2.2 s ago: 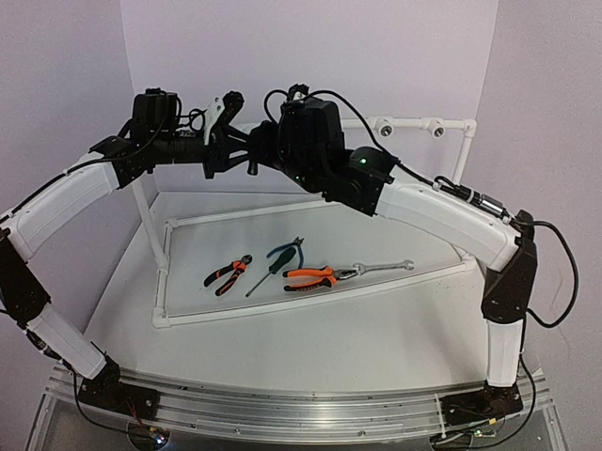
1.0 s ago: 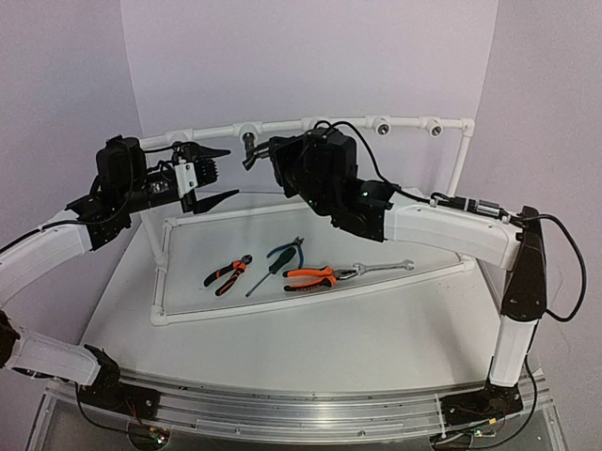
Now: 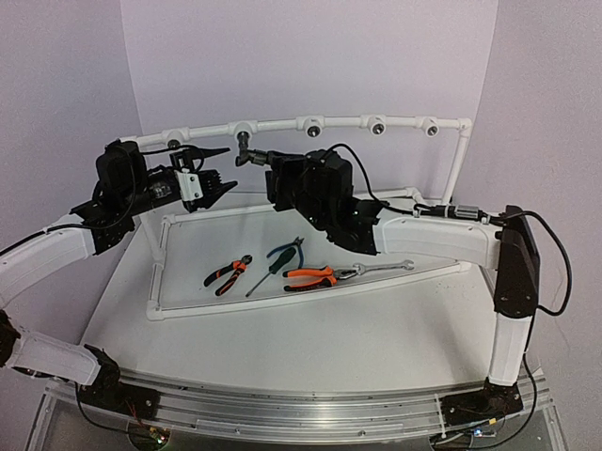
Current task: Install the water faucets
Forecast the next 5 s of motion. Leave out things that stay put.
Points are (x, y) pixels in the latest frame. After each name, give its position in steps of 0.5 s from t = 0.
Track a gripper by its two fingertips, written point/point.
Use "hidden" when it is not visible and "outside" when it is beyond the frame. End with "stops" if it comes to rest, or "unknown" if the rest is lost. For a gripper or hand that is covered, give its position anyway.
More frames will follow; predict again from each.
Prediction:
dark metal faucet: (254, 155) (256, 155) (256, 155) (256, 155) (256, 155) (256, 153) (259, 155) (268, 162) (273, 161) stops
white PVC pipe frame: (291, 208) (291, 208) (291, 208) (291, 208) (291, 208) (291, 206) (294, 208) (298, 215) (302, 215) stops
robot's left gripper: (227, 150)/(235, 182) (224, 151)/(233, 184) (181, 136)/(197, 162) (116, 178)/(132, 187) (126, 184)/(141, 190) (138, 178)/(146, 183) (141, 181)/(145, 183) (141, 194)/(145, 197) (148, 193)/(151, 196) stops
robot's right gripper: (269, 156)/(267, 175) (271, 158)/(279, 186) (277, 140)/(311, 145) (272, 164)/(299, 128) (245, 192)/(256, 150) (249, 174)/(262, 136) (249, 182)/(263, 146) (266, 185)/(280, 148) (266, 173)/(274, 145) (273, 161)/(275, 153) (272, 162)/(280, 156)

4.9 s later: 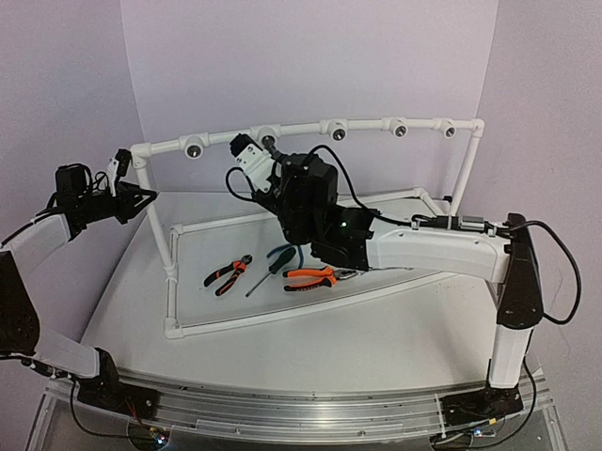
dark metal faucet: (277, 164) (270, 166) (266, 163) (266, 161) (267, 161) (267, 161) (267, 161) (268, 160) (270, 156) (278, 152) (287, 151)
robot's right gripper: (272, 162)/(279, 155) (270, 159)/(279, 161) (273, 158)/(276, 165) (269, 152)/(279, 182) (300, 139)/(340, 156) (279, 197)/(287, 150) (277, 178)/(273, 143) (270, 171)/(267, 153) (267, 159)/(270, 148) (274, 146)/(286, 147) (283, 146)/(288, 155)

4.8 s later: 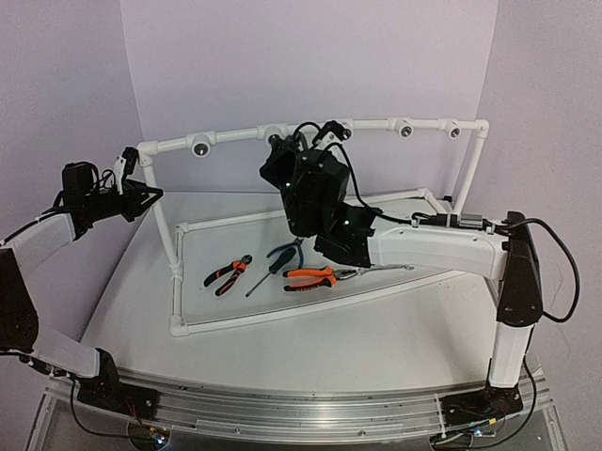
dark metal faucet: (285, 150) (290, 151) (292, 151) (292, 151) (292, 151) (292, 151) (291, 153) (286, 160) (277, 165) (267, 158) (269, 157)
robot's right gripper: (280, 145)/(288, 152) (273, 150)/(287, 171) (269, 181)/(304, 195) (287, 228)/(311, 181) (287, 184)/(275, 143) (287, 174)/(276, 150) (280, 160)/(277, 152) (275, 161)/(281, 154) (275, 154)/(282, 159) (279, 155)/(279, 163) (271, 158)/(273, 196)

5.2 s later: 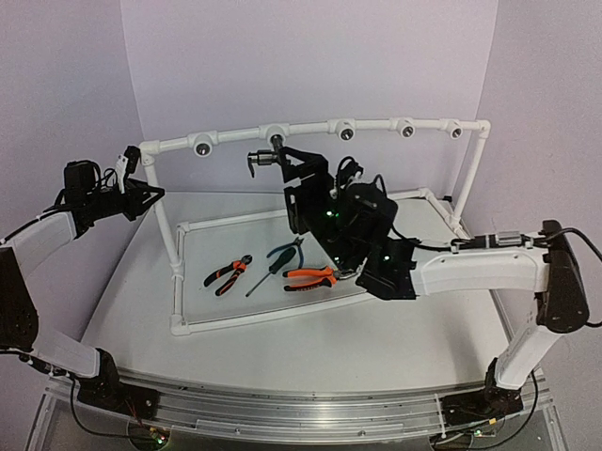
dark metal faucet: (269, 157) (269, 157) (269, 157) (269, 158) (274, 155) (287, 151) (294, 156) stops
robot's right gripper: (282, 151)/(286, 189) (279, 155)/(332, 132) (266, 191)/(268, 148) (269, 172)/(267, 151) (268, 160)/(271, 149) (283, 152)/(296, 153) (298, 157)/(301, 167) (298, 168)/(299, 192) (309, 195)/(333, 211) (304, 197)/(331, 148) (287, 184)/(283, 150)

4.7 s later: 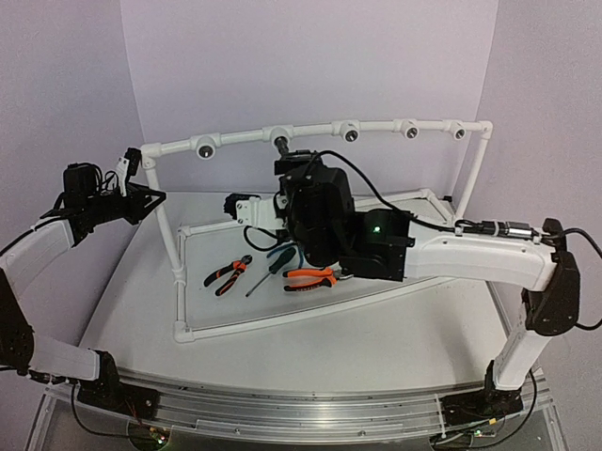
dark metal faucet: (297, 158) (296, 160) (294, 162) (289, 166) (281, 168) (277, 163) (275, 161) (275, 161) (275, 161) (273, 160) (283, 159)
robot's right gripper: (287, 204)/(287, 158) (294, 166)/(292, 139) (287, 158)/(287, 150) (285, 162)/(293, 157) (284, 158)/(287, 165) (288, 157)/(289, 177) (318, 160)/(337, 184) (295, 184)/(323, 144) (276, 190)/(272, 155) (279, 164)/(278, 155) (284, 163)/(292, 156)

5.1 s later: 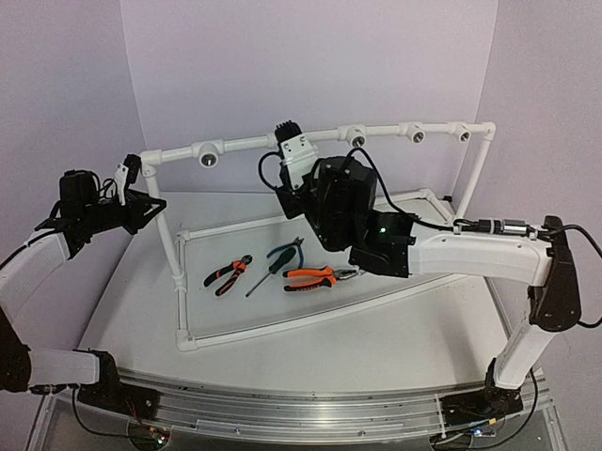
dark metal faucet: (287, 159) (292, 157) (297, 155) (297, 155) (297, 155) (297, 155) (296, 156) (296, 162) (292, 170) (284, 173) (282, 169)
robot's right gripper: (288, 164)/(297, 160) (296, 165)/(304, 168) (315, 175)/(315, 176) (325, 190)/(348, 188) (304, 189)/(306, 135) (305, 182)/(286, 146) (298, 165)/(292, 152) (293, 172)/(298, 159) (281, 174)/(294, 171) (285, 171)/(291, 178) (285, 166)/(287, 179)

